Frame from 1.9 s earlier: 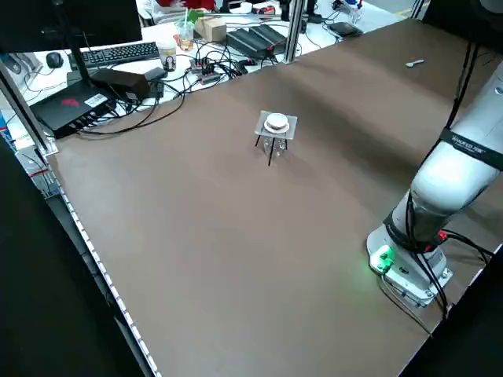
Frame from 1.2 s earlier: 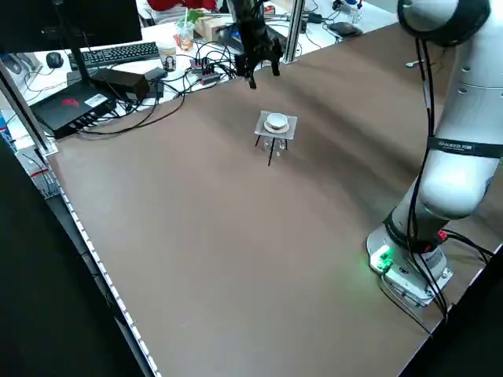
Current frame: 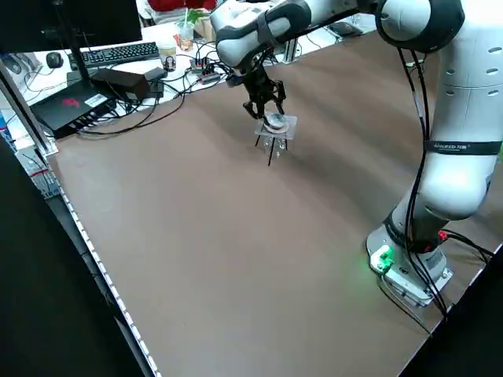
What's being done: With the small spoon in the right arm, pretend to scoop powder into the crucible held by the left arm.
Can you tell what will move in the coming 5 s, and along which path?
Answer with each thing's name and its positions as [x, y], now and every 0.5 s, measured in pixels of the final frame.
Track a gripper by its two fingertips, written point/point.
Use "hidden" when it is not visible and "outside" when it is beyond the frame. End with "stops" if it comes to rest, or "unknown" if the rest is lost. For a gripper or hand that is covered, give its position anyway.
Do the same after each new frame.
small white crucible: [277, 121] [277, 121] [277, 121] [278, 120] [279, 119] [300, 99] [321, 79] [338, 64] [348, 62] [354, 60] [347, 60]
small pale green spoon: [415, 63] [415, 63] [415, 63] [415, 63] [415, 63] [415, 63] [415, 63] [415, 63] [416, 62] [414, 63] [404, 68]
left gripper: [267, 124]/[283, 115] [269, 125]/[282, 117] [271, 126]/[281, 119] [272, 124]/[278, 120] [272, 123]/[275, 120] [293, 103]/[296, 100] [314, 84]/[318, 81] [332, 70]/[335, 67] [342, 67]/[344, 65] [348, 65]/[351, 63] [342, 65]/[345, 63]
right gripper: outside outside outside outside [418, 75]/[413, 60] [419, 73]/[414, 60] [420, 70]/[415, 60] [421, 68]/[416, 60] [421, 66]/[418, 60] [420, 65]/[418, 61] [412, 70]/[411, 67]

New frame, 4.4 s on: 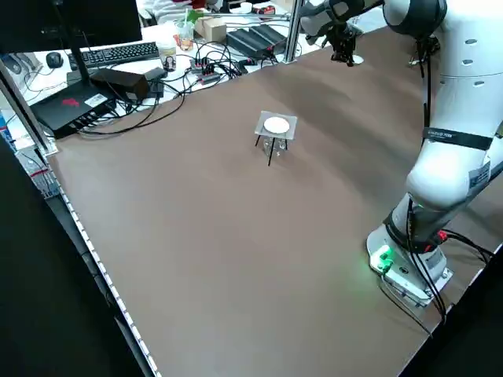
small white crucible: [355, 60] [349, 60] [342, 60] [338, 60] [339, 60] [340, 60] [345, 61] [353, 62] [360, 66] stops
small pale green spoon: [417, 62] [406, 67] [395, 73] [385, 79] [377, 86] [368, 94] [366, 85] [368, 66] [379, 47] [384, 45] [384, 48]
left gripper: [350, 65]/[352, 63] [343, 65]/[346, 63] [337, 65]/[340, 63] [333, 65]/[336, 63] [334, 66]/[337, 63] [335, 66]/[338, 64] [340, 67]/[343, 64] [347, 68]/[349, 65] [354, 70]/[357, 68] stops
right gripper: [422, 64]/[420, 60] [414, 69]/[413, 66] [406, 75]/[406, 71] [397, 81]/[398, 78] [388, 89]/[389, 86] [379, 97]/[380, 94] [376, 88]/[378, 85] [377, 71]/[379, 68] [388, 51]/[389, 48] [394, 48]/[395, 45] [394, 51]/[395, 48]

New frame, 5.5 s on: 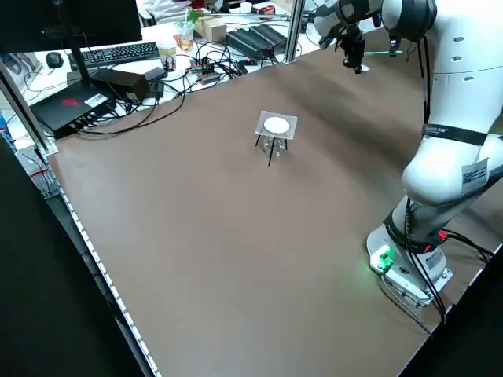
small white crucible: [362, 68] [362, 68] [361, 68] [360, 67] [359, 67] [336, 68] [310, 70] [287, 76] [277, 101] [279, 112] [280, 117]
left gripper: [358, 73]/[360, 71] [357, 73]/[359, 71] [356, 73]/[358, 70] [355, 72]/[357, 70] [355, 72]/[357, 69] [331, 74]/[334, 71] [304, 77]/[307, 74] [281, 84]/[284, 80] [271, 108]/[274, 105] [273, 119]/[276, 116] [274, 124]/[278, 121]

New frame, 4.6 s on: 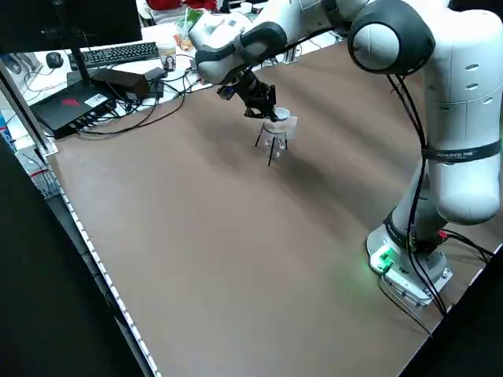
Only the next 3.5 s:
left gripper: [273, 121]/[277, 118] [275, 125]/[278, 122] [276, 130]/[279, 126] [274, 132]/[280, 124] [271, 129]/[280, 117] [267, 122]/[279, 109] [263, 116]/[278, 100] [249, 96]/[270, 79]

